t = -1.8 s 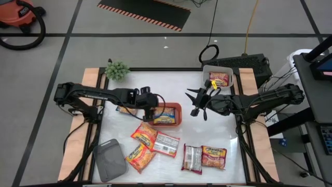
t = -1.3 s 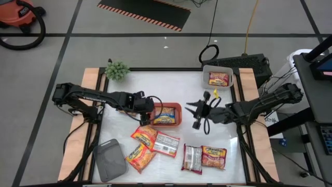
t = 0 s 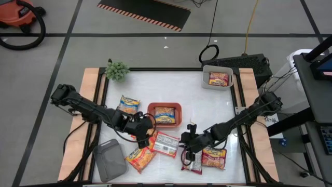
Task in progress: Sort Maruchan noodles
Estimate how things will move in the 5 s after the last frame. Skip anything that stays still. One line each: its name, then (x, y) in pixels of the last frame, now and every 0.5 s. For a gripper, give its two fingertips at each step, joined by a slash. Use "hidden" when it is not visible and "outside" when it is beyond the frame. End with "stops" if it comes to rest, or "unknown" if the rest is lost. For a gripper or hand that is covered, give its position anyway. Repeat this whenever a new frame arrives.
red noodle packet: (165, 144) (165, 144) (165, 145) (164, 145) (165, 145) (166, 145) (168, 143) (170, 139) (169, 138) (169, 136) (163, 136)
robot's left gripper: (151, 128)/(153, 136) (153, 132)/(154, 140) (153, 132)/(154, 141) (153, 130)/(155, 139) (155, 130)/(157, 139) (162, 139)/(162, 149) (168, 132)/(170, 145) (171, 130)/(173, 143) (171, 132)/(173, 139) (172, 134)/(173, 139) (158, 134)/(159, 139)
robot's right gripper: (179, 145)/(179, 142) (180, 144)/(180, 137) (178, 144)/(178, 139) (177, 141)/(177, 141) (177, 139)/(177, 139) (177, 139)/(177, 139) (176, 137)/(176, 137) (177, 132)/(177, 132) (177, 132)/(177, 132) (178, 132)/(178, 132) (186, 127)/(186, 123)

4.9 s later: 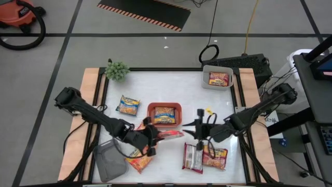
red noodle packet: (169, 135) (143, 138) (126, 140) (113, 143) (107, 148) (105, 152) (106, 155) (108, 160) (109, 163) stops
robot's left gripper: (162, 134)/(163, 139) (137, 135)/(138, 139) (117, 139)/(118, 144) (107, 143)/(108, 148) (101, 149)/(103, 153) (100, 151)/(102, 155) (103, 154)/(106, 159) (106, 166)/(108, 174) (114, 159)/(116, 168) (115, 160)/(117, 166) (114, 164)/(115, 168)
robot's right gripper: (183, 129)/(183, 125) (193, 122)/(193, 118) stops

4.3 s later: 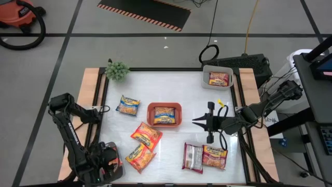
blue noodle packet: (128, 105) (128, 105) (128, 105) (128, 105) (128, 105) (128, 105) (133, 104) (133, 104) (134, 104) (135, 102) (139, 102)
robot's left gripper: (114, 156)/(116, 164) (115, 163)/(116, 167) (112, 154)/(113, 158) (117, 125)/(119, 128) (115, 112)/(120, 117) (116, 107)/(121, 113) (122, 106)/(126, 112) (124, 108)/(125, 111) (125, 109)/(125, 109) (123, 102)/(123, 102) (132, 100)/(132, 100)
robot's right gripper: (192, 122)/(192, 120) (192, 122)/(192, 120) (191, 121)/(192, 119) (191, 121)/(191, 119) (191, 121)/(191, 119) (190, 113)/(190, 111) (190, 110)/(190, 109) (190, 110)/(190, 109) (188, 110)/(188, 108) (186, 111)/(186, 110) (176, 111)/(177, 109)

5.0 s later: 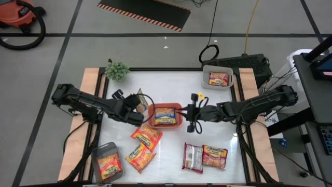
blue noodle packet: (139, 102) (147, 107) (155, 112) (158, 113) (158, 111) (159, 110) (159, 110) (157, 111) (161, 114) (165, 116) (164, 113)
robot's left gripper: (132, 100)/(132, 100) (135, 102)/(135, 102) (150, 107)/(150, 108) (151, 107)/(151, 107) (151, 103)/(151, 104) (151, 104)/(151, 104) (149, 111)/(149, 111) (148, 116)/(148, 116) (154, 120)/(154, 120) (156, 111)/(156, 111) (156, 107)/(156, 108)
robot's right gripper: (176, 111)/(177, 109) (167, 112)/(167, 111) (164, 113)/(165, 107) (168, 120)/(168, 113) (168, 122)/(168, 116) (165, 117)/(166, 113) (167, 106)/(167, 106) (169, 101)/(169, 101) (172, 105)/(172, 105) (177, 121)/(177, 117) (170, 123)/(169, 118)

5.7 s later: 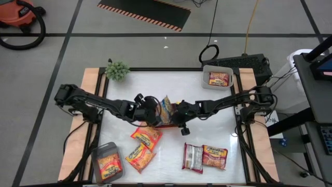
blue noodle packet: (164, 110) (164, 110) (165, 113) (166, 119) (167, 121) (167, 122) (167, 123) (167, 124) (167, 121) (166, 118) (166, 116)
robot's left gripper: (157, 106)/(157, 106) (157, 113)/(157, 113) (157, 117)/(157, 117) (158, 120)/(158, 120) (158, 123)/(158, 123) (154, 125)/(155, 131) (164, 132)/(164, 139) (172, 137)/(171, 142) (173, 123)/(173, 127) (166, 123)/(167, 127) (155, 130)/(155, 134)
robot's right gripper: (170, 125)/(169, 122) (172, 112)/(172, 109) (173, 111)/(173, 109) (176, 114)/(175, 111) (175, 114)/(175, 112) (175, 116)/(175, 113) (180, 110)/(179, 107) (188, 106)/(188, 103) (189, 107)/(189, 104) (189, 112)/(189, 109) (191, 129)/(191, 126)

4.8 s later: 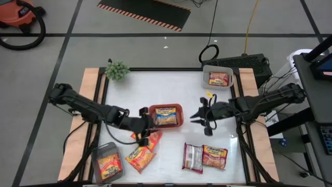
maroon and white noodle packet: (193, 158) (193, 158) (193, 158) (193, 158) (193, 158) (191, 148) (195, 125) (206, 100) (219, 74) (222, 73) (225, 72)
robot's right gripper: (190, 121)/(190, 118) (197, 143)/(197, 140) (204, 151)/(204, 147) (202, 153)/(201, 146) (201, 152)/(201, 151) (196, 143)/(196, 143) (199, 122)/(199, 122) (210, 93)/(210, 93) (226, 69)/(226, 69) (230, 63)/(230, 63) (225, 63)/(225, 63)

